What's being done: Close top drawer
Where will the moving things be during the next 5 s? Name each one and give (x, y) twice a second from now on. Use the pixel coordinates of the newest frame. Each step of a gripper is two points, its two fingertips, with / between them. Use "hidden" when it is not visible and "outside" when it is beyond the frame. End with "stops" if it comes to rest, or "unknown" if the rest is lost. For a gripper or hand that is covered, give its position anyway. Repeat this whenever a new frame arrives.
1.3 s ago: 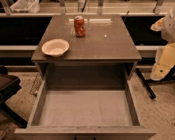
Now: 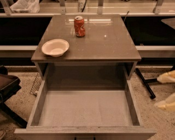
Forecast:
grey drawer with black handle: (86, 102) (86, 102) (86, 102) (86, 102) (86, 102) (86, 98) (86, 93) (86, 88) (86, 81) (86, 81) (86, 77)
robot gripper with yellow fingers: (158, 79)/(155, 105) (154, 110)/(153, 122) (151, 139)/(152, 139) (139, 139)/(140, 139) (128, 139)/(129, 139) (120, 132)/(120, 137) (112, 123)/(112, 128) (105, 114)/(104, 119) (98, 106)/(98, 111) (99, 104)/(98, 109) (101, 100)/(100, 105)

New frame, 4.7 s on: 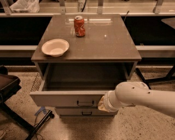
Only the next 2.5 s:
grey drawer with black handle: (86, 81) (86, 76) (86, 73) (86, 71) stops
robot gripper with yellow fingers: (99, 103)/(99, 108) (103, 98)/(102, 103) (108, 91)/(108, 95) (112, 85)/(112, 89) (114, 82)/(113, 86) (115, 81)/(114, 86)

